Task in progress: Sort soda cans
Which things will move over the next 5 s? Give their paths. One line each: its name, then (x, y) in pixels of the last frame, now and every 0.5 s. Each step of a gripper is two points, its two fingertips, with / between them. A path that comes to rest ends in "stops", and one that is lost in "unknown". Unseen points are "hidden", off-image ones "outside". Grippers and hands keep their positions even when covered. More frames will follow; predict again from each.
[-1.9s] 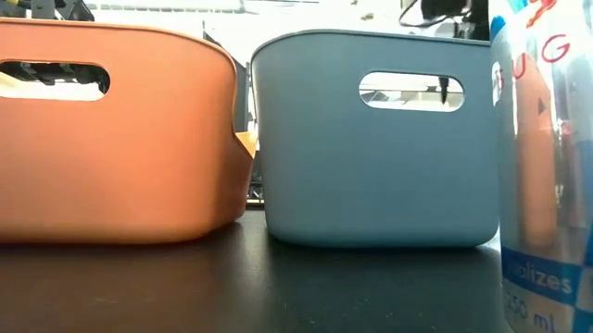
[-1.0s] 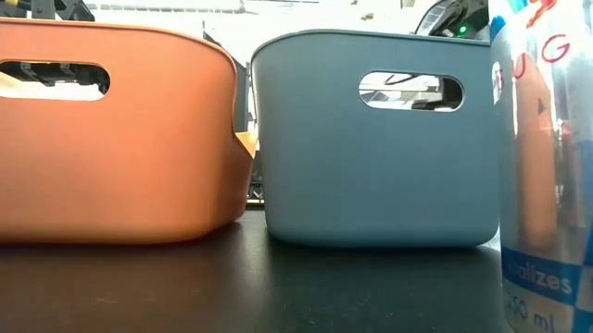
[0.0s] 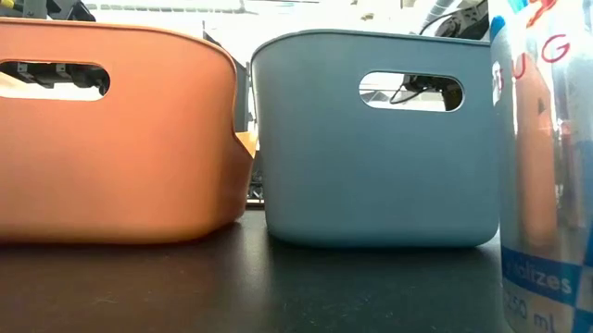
right gripper: (435, 162)/(477, 162) (435, 162)/(477, 162) (435, 162)/(477, 162) (435, 162)/(477, 162) (430, 166)/(473, 166) (416, 172)/(462, 172) (412, 176)/(459, 176) stops

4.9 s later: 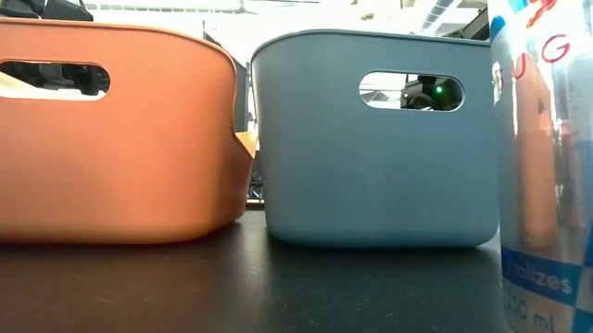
right gripper: (412, 176)/(459, 176) (412, 176)/(459, 176) (411, 176)/(456, 176) (411, 174)/(451, 174) (414, 172)/(447, 172) (412, 168)/(443, 168) (407, 162)/(438, 162) (402, 153)/(433, 153) (398, 129)/(428, 131) (394, 99)/(423, 102) (389, 65)/(417, 67)

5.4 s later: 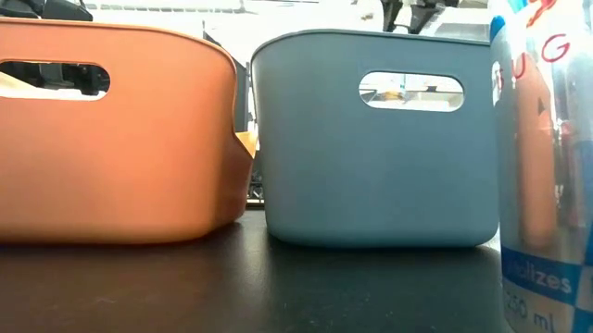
white and gold soda can: (394, 59) (379, 35) (371, 16) (366, 6) (364, 1) hidden hidden hidden hidden hidden hidden
right gripper: (385, 37)/(412, 40) (373, 23)/(399, 28) outside outside outside outside outside (318, 36)/(343, 43) (314, 89)/(341, 94) (310, 117)/(338, 121) (309, 120)/(339, 125)

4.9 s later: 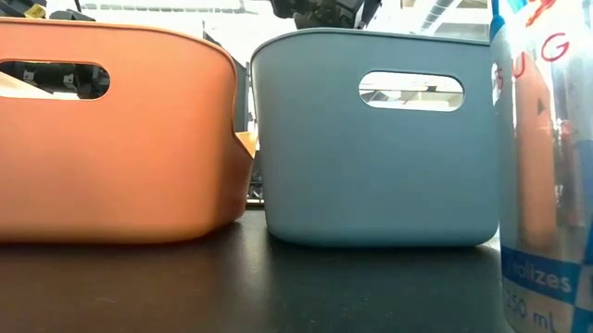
right gripper: (310, 120)/(338, 125) (306, 120)/(345, 125) (304, 120)/(352, 125) (304, 108)/(352, 113) (306, 79)/(352, 83) outside outside outside outside outside outside

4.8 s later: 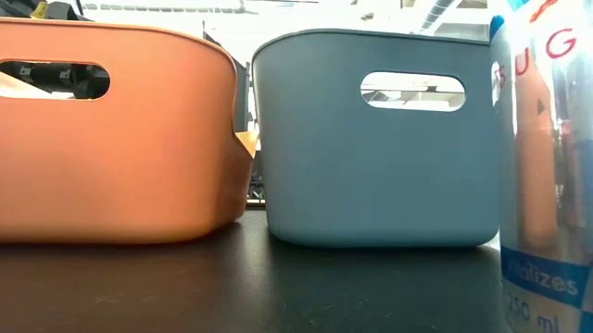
blue and silver Red Bull can: (549, 163) (544, 159) (522, 48) (410, 9) (376, 13) (384, 51) hidden hidden hidden hidden hidden
right gripper: outside outside outside outside outside outside (338, 120)/(366, 116) (323, 139)/(359, 138) (316, 143)/(360, 143) (314, 121)/(354, 121) (324, 60)/(357, 63)

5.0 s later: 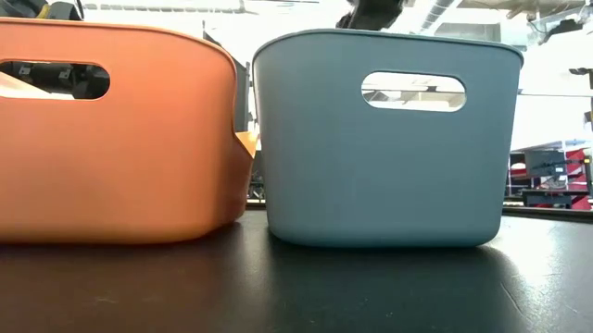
right gripper: (324, 60)/(357, 63) (394, 6)/(388, 31) (422, 44)/(449, 51) (447, 36)/(484, 43) (473, 28)/(519, 34) outside outside outside outside outside outside

